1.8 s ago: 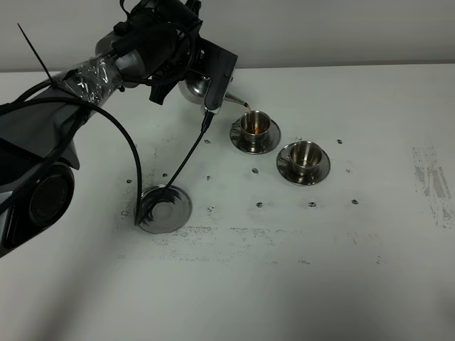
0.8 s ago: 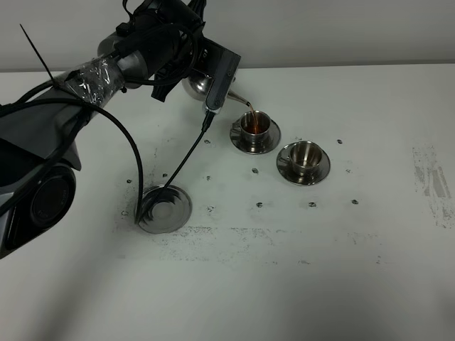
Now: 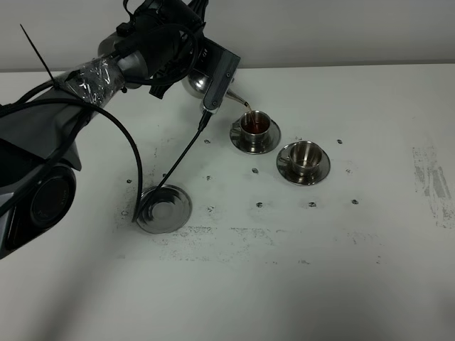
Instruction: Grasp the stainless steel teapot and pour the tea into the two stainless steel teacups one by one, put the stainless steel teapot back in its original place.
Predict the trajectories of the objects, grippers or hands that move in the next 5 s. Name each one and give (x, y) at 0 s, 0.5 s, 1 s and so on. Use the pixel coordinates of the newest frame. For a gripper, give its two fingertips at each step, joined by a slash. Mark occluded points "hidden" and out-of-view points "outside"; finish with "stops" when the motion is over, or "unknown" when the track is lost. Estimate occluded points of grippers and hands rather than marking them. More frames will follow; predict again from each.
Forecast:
stainless steel teapot: (205, 75) (205, 74) (206, 73) (206, 72) (206, 72) (206, 72) (206, 71) (206, 73) (210, 81) (210, 89) (200, 93)
black robot gripper: (180, 59)/(183, 65) (181, 58)/(183, 64) (181, 56)/(184, 63) (182, 55)/(184, 61) (182, 54)/(185, 60) (182, 54)/(185, 60) (182, 54)/(185, 60) (182, 57)/(185, 64) (181, 74)/(185, 80) (181, 95)/(186, 99) (176, 107)/(183, 110)

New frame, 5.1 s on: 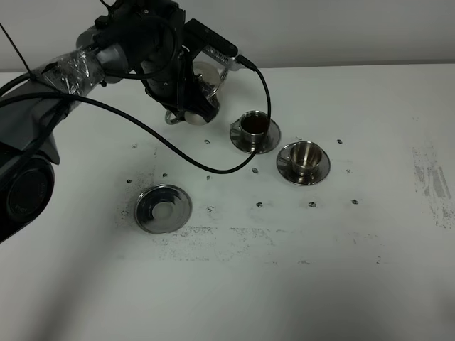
stainless steel teapot: (198, 93) (191, 105) (188, 105) (183, 89) (219, 94) (239, 100) (254, 105) (256, 120) (254, 131) (257, 131) (254, 128)
black robot gripper: (176, 109)/(183, 112) (168, 122)/(175, 125) (166, 122)/(173, 125) (158, 106)/(166, 109) (190, 110)/(198, 114) (208, 115)/(215, 120) (221, 119)/(228, 124) (221, 131)/(227, 137) (218, 135)/(222, 142) (220, 131)/(224, 139) (218, 126)/(223, 134)

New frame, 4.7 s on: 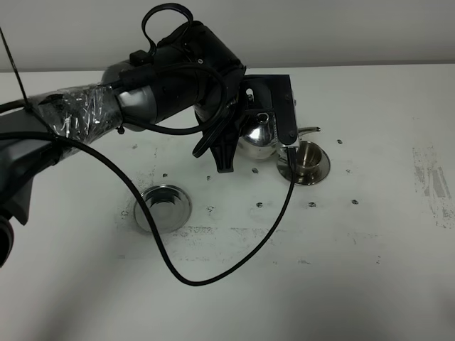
stainless steel teapot: (259, 132) (251, 125) (243, 119) (247, 119) (250, 119) (254, 119) (256, 120) (258, 120) (261, 122) (264, 124) (265, 123)
black robot gripper: (222, 131)/(226, 139) (216, 123)/(220, 130) (210, 114)/(214, 121) (215, 112)/(219, 119) (220, 111)/(224, 118) (224, 109)/(229, 117) (229, 108)/(233, 115) (231, 106)/(236, 113) (235, 106)/(239, 113) (239, 106)/(243, 113) (240, 103)/(245, 110)

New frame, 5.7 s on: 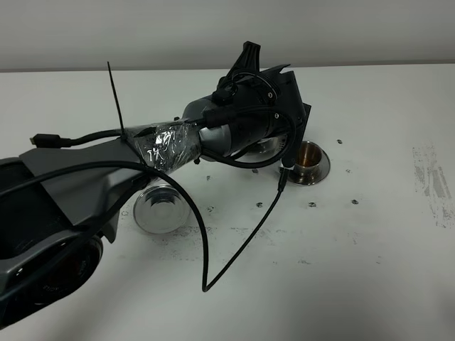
black robot gripper: (242, 102)/(246, 109) (243, 100)/(247, 108) (243, 99)/(247, 106) (243, 97)/(247, 104) (244, 96)/(248, 103) (244, 95)/(248, 102) (245, 94)/(249, 101) stops

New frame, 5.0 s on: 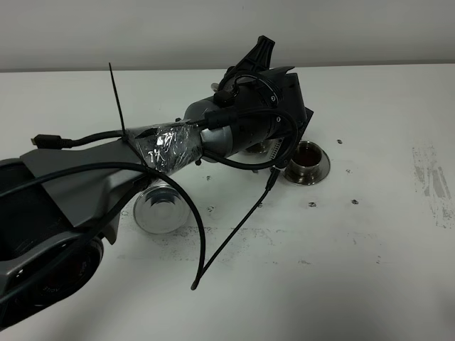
stainless steel teapot: (267, 117) (267, 116) (267, 117) (271, 117) (281, 107) (281, 120) (276, 147) (271, 174) (231, 168) (172, 178) (162, 194)
black robot gripper: (246, 92)/(250, 99) (246, 91)/(250, 98) (246, 92)/(250, 99) (247, 98)/(251, 105) (251, 112)/(257, 118) (250, 134)/(256, 140) (245, 162)/(251, 168) (239, 190)/(246, 195) (199, 184)/(206, 189) (143, 195)/(150, 200) (133, 211)/(140, 217)

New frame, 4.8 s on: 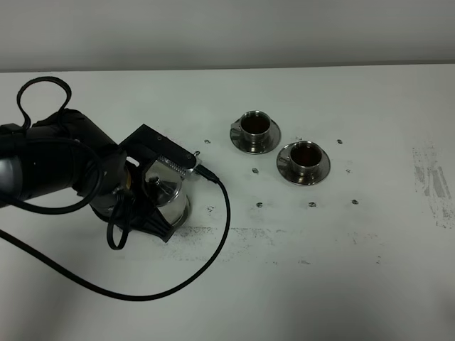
black robot gripper: (133, 210)/(140, 216) (134, 212)/(141, 218) (134, 213)/(142, 219) (133, 211)/(146, 218) (128, 201)/(154, 217) (126, 193)/(150, 216) (112, 179)/(138, 209) (57, 176)/(80, 210) outside outside outside

